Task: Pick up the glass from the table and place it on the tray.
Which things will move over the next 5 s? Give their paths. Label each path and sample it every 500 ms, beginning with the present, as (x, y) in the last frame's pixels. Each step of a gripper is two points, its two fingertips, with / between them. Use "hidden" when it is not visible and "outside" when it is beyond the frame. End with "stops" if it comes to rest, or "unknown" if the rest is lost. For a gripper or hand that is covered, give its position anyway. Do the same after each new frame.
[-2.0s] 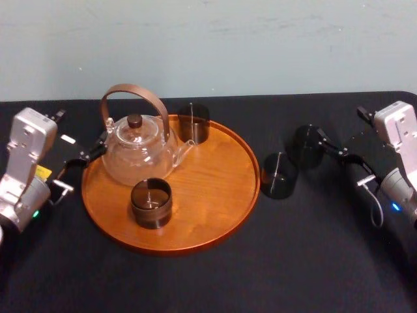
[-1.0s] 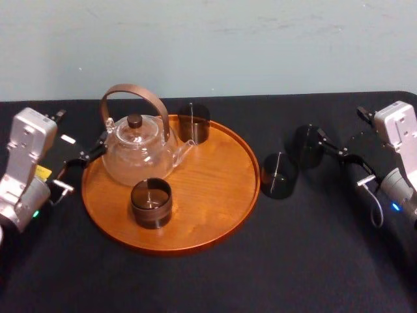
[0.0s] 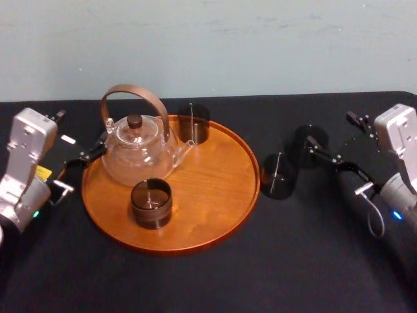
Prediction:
robot's right gripper: (312, 132)/(349, 111) (291, 160)/(325, 136) (280, 176)/(312, 151) (277, 182)/(307, 161) (277, 180)/(306, 161) (274, 184)/(303, 165) (271, 185)/(299, 166) (267, 182)/(295, 163) (265, 179)/(292, 160) (262, 180)/(289, 162) (263, 180)/(289, 162)

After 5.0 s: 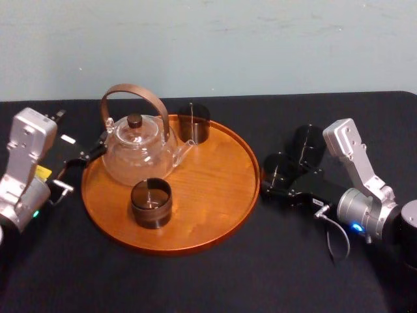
smoky glass cup: (279, 175) (279, 175) (276, 172) (269, 173) (258, 174) (242, 175) (225, 179) (212, 181) (206, 185) (201, 189) (200, 194)
robot's right gripper: (263, 180)/(289, 162) (264, 179)/(288, 163) (262, 177)/(286, 159) (252, 180)/(276, 160) (243, 182)/(267, 158) (227, 185)/(250, 158) (208, 188)/(231, 162) (196, 190)/(219, 165) (190, 194)/(212, 169) (187, 199)/(208, 174) (185, 204)/(206, 180)

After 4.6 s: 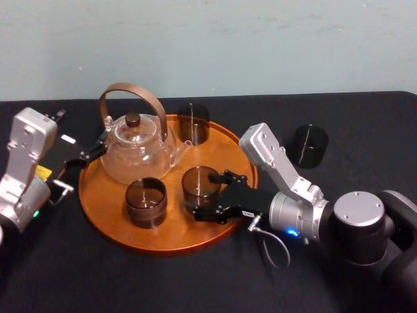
smoky glass cup: (201, 190) (199, 195) (199, 199) stops
robot's right gripper: (186, 200)/(208, 175) (185, 205)/(206, 181) (184, 207)/(206, 181) (184, 207)/(208, 180) (193, 214)/(217, 186) (215, 212)/(240, 183) (259, 203)/(286, 179) (280, 199)/(308, 178) (298, 186)/(327, 168) (308, 162)/(339, 148) (305, 149)/(335, 136)

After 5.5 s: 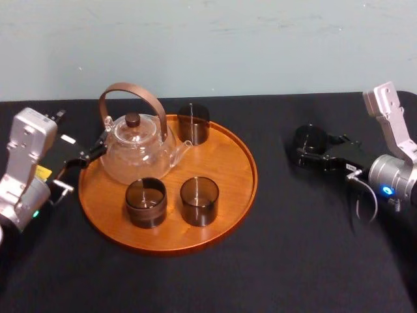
smoky glass cup: (308, 146) (308, 146) (308, 146) (307, 146) (307, 146) (302, 143) (286, 140) (265, 141) (247, 143) (236, 147) (231, 152)
robot's right gripper: (299, 147)/(328, 135) (295, 143)/(323, 131) (290, 142)/(317, 130) (290, 142)/(318, 129) (292, 141)/(317, 130) (288, 139)/(313, 126) (271, 136)/(295, 120) (248, 139)/(271, 120) (229, 143)/(252, 122) (217, 147)/(239, 127) (215, 151)/(236, 132)

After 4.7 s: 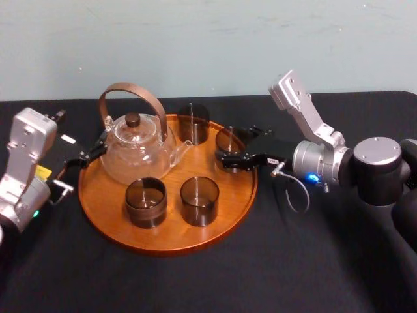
smoky glass cup: (233, 149) (231, 153) (228, 156) (228, 156) stops
robot's right gripper: (216, 149)/(238, 129) (214, 153)/(235, 133) (212, 156)/(233, 136) (212, 156)/(233, 137) (212, 157)/(235, 136) (213, 156)/(236, 134) (223, 144)/(248, 121) (243, 129)/(270, 104) (281, 130)/(311, 108) (315, 128)/(347, 112) (321, 130)/(353, 116)

